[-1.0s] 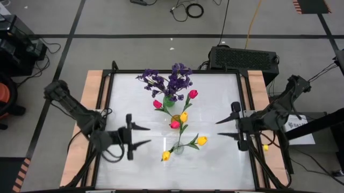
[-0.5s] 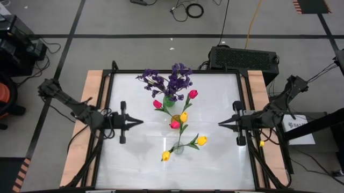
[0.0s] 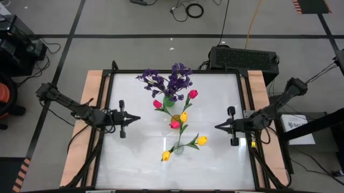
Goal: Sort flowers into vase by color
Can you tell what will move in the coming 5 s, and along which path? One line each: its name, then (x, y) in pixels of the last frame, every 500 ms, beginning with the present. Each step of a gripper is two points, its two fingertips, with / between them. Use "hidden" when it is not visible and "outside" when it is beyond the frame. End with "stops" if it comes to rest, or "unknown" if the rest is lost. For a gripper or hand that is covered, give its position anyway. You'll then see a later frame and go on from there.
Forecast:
robot's left gripper: (140, 118)/(140, 119) (139, 116)/(139, 116) (138, 114)/(138, 114) (134, 112)/(134, 112) stops
robot's right gripper: (215, 127)/(215, 127) (213, 126)/(213, 126) (212, 127)/(212, 127) (212, 127)/(212, 127) (212, 128)/(212, 128) (213, 128)/(213, 128) (214, 126)/(214, 126) (214, 121)/(214, 121) stops

